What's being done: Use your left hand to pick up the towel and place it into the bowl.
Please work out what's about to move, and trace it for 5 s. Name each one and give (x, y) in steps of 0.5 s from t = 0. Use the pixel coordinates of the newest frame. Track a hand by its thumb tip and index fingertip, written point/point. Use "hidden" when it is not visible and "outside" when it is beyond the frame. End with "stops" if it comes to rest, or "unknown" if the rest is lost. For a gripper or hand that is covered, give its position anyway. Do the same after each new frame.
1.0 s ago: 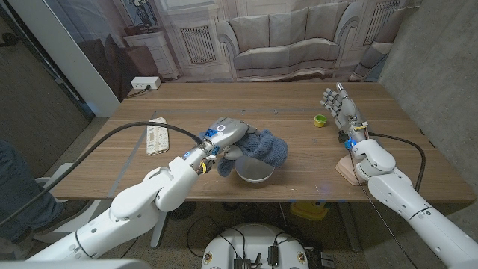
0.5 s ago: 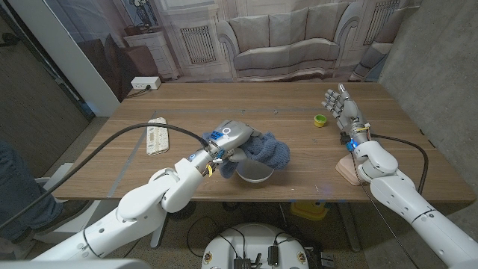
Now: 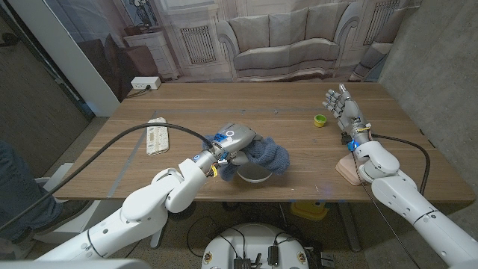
blue knitted towel: (252, 155) (252, 157) (252, 159) (252, 160) (253, 160) (255, 160) (257, 161) stops
left robot hand: (253, 161)/(264, 145) (254, 163)/(265, 147) (255, 165)/(265, 149) (256, 166)/(265, 150) (256, 166)/(266, 150) (258, 166)/(269, 149) stops
right robot hand: (341, 84)/(329, 90) (341, 85)/(329, 91) (341, 86)/(329, 92) (342, 87)/(330, 93) (344, 88)/(332, 94) (346, 89)/(333, 95) (347, 91)/(334, 95) (348, 92)/(335, 97) stops

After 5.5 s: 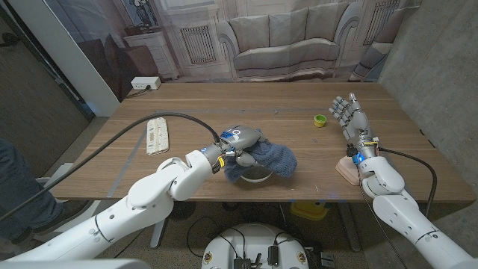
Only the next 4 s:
left robot hand: (262, 166)/(270, 145) (265, 169)/(271, 143) (267, 172)/(272, 142) (266, 172)/(274, 138) (266, 170)/(273, 134) (270, 164)/(276, 128) (274, 160)/(279, 123) (276, 154)/(280, 115) (277, 143)/(279, 105)

